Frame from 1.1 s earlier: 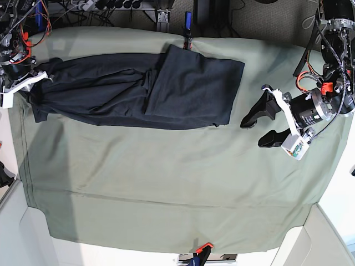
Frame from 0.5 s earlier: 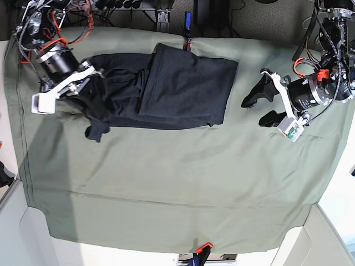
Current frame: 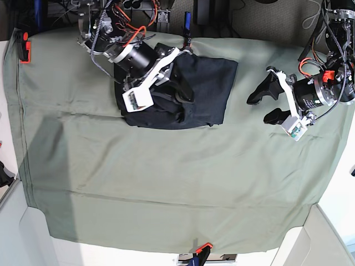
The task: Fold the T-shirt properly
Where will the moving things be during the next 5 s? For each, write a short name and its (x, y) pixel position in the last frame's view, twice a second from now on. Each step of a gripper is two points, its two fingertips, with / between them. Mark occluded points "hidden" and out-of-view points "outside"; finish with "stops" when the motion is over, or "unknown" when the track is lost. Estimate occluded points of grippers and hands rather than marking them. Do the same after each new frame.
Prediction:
dark navy T-shirt: (175, 90) (179, 90) (179, 90) (179, 90) (179, 90) (176, 95) (172, 100) (169, 105) (169, 106) (166, 108) (145, 119)
robot's left gripper: (263, 117)/(246, 99) (261, 113)/(245, 95) (255, 114)/(242, 98) (214, 45)/(213, 44) (218, 52)/(218, 51) (224, 87)/(224, 86) (228, 125)/(228, 124) (184, 142)/(183, 141) (219, 174)/(218, 173) (223, 152)/(222, 151) (204, 138)/(203, 137)
robot's right gripper: (187, 106)/(186, 107) (234, 95)/(224, 101) (247, 105)/(238, 116) (142, 165)/(142, 165) (129, 150)/(129, 150) (131, 150)/(131, 150) (131, 150)/(131, 150) (131, 150)/(131, 150) (146, 161)/(146, 161) (160, 147)/(160, 147) (118, 161)/(118, 161)

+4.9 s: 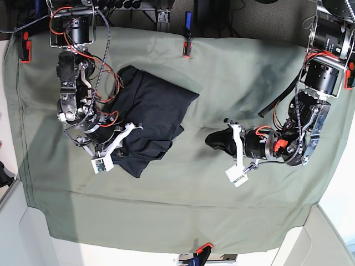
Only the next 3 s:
robot's left gripper: (208, 138)/(208, 137) (199, 137)/(199, 137) (199, 138)/(198, 137) (222, 96)/(222, 95) (242, 43)/(242, 42) outside outside
robot's right gripper: (123, 157)/(123, 157) (94, 158)/(94, 158) (74, 155)/(74, 155) (53, 113)/(53, 113) (55, 55)/(55, 55) outside outside

